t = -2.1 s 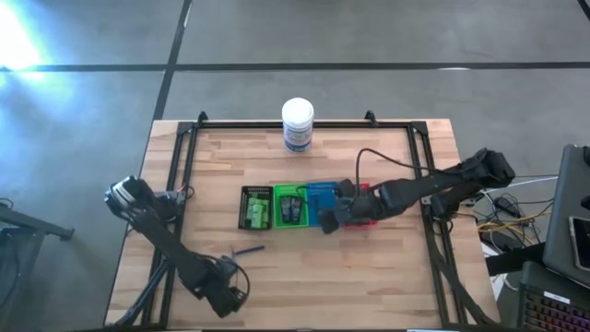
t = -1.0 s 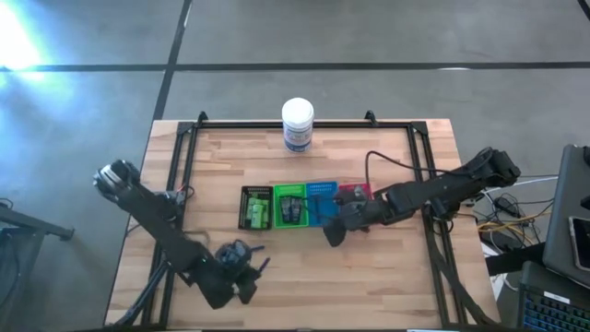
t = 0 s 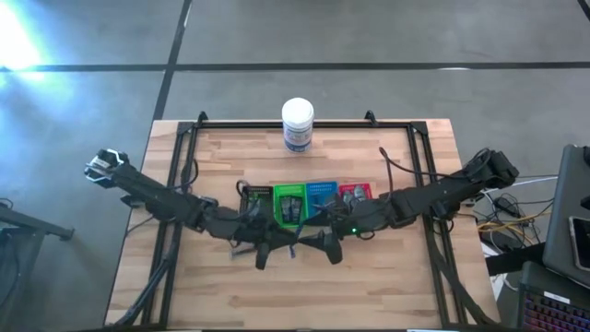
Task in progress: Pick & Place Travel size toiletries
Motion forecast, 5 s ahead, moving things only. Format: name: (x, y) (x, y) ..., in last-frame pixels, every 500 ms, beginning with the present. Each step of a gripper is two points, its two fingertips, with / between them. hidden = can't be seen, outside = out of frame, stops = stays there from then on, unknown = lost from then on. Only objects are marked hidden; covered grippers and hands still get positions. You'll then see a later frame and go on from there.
blue disposable razor: (297, 237) (296, 234) (296, 231) (297, 229) hidden hidden (323, 207) stops
blue disposable razor: (246, 251) (246, 251) (246, 251) (246, 251) (246, 251) hidden hidden hidden hidden hidden (295, 229)
robot's left gripper: (298, 238)/(298, 238) (301, 230)/(301, 231) (302, 225)/(302, 226) (301, 218)/(302, 220) (267, 208)/(276, 221) (254, 234)/(256, 250) (249, 246)/(248, 262) (248, 246)/(248, 257) (253, 250)/(253, 250) (281, 248)/(281, 248) (304, 219)/(304, 219)
robot's right gripper: (299, 240)/(301, 223) (296, 230)/(298, 217) (295, 220)/(296, 215) (296, 213)/(296, 212) (316, 193)/(318, 192) (319, 197)/(322, 196) (318, 194)/(327, 190) (320, 192)/(330, 186) (330, 199)/(338, 193) (332, 216)/(336, 212) (310, 223)/(315, 213)

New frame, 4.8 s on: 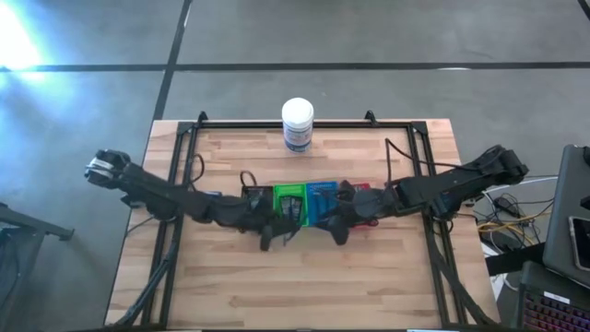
blue disposable razor: (293, 232) (297, 224) (299, 217) (310, 210) (326, 203) (329, 204) stops
robot's left gripper: (299, 226)/(299, 226) (305, 215)/(305, 215) (306, 209)/(306, 210) (305, 201)/(305, 203) (285, 205)/(291, 214) (274, 205)/(279, 216) (267, 205)/(272, 217) (252, 206)/(255, 215) (257, 197)/(256, 209) (242, 187)/(237, 198) (231, 181)/(228, 191)
robot's right gripper: (315, 225)/(320, 218) (304, 214)/(310, 203) (303, 206)/(306, 200) (305, 196)/(306, 194) (322, 190)/(324, 190) (321, 204)/(323, 204) (313, 196)/(321, 193) (317, 202)/(320, 193) (359, 217)/(356, 209) (377, 207)/(372, 202) (391, 206)/(387, 201)

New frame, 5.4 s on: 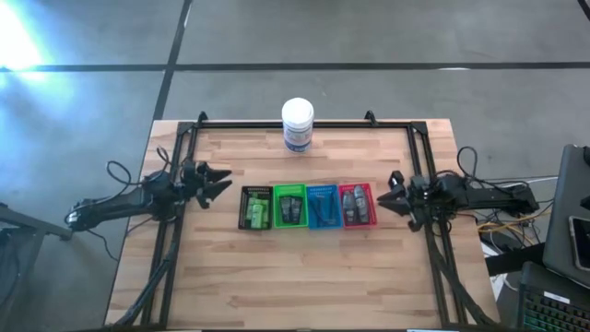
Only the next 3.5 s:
robot's right gripper: (379, 203)/(377, 200) (374, 208)/(373, 204) (376, 208)/(374, 202) (375, 201)/(373, 194) stops

